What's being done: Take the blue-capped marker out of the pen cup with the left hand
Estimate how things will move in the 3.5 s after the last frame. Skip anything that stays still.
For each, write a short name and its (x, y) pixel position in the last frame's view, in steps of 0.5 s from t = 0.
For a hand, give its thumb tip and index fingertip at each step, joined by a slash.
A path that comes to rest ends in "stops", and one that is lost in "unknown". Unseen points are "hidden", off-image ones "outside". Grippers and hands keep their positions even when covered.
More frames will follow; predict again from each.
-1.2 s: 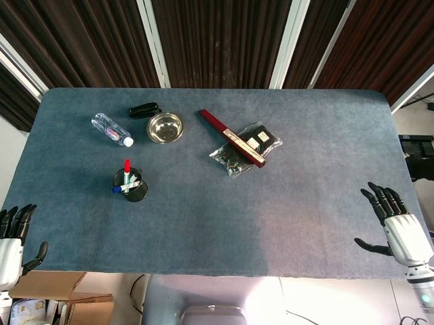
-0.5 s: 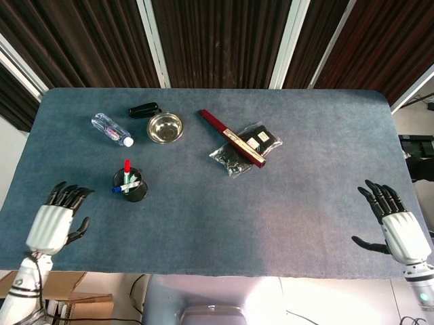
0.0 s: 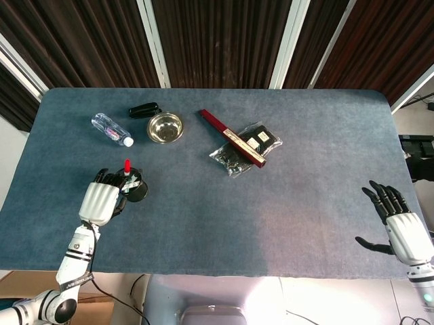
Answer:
blue-capped marker: (128, 186) (125, 186) (123, 185) (129, 186) (164, 181) (182, 185) (195, 204) (199, 213)
red-capped marker: (127, 177) (123, 177) (119, 179) (119, 184) stops
black-capped marker: (133, 179) (128, 177) (122, 176) stops
left robot hand: (125, 197)/(127, 177) (121, 193)/(122, 179) (119, 190)/(118, 180) (126, 190)/(126, 179) (166, 185)/(168, 174) (183, 183)/(187, 161) (138, 194)/(139, 156) (73, 202)/(68, 163)

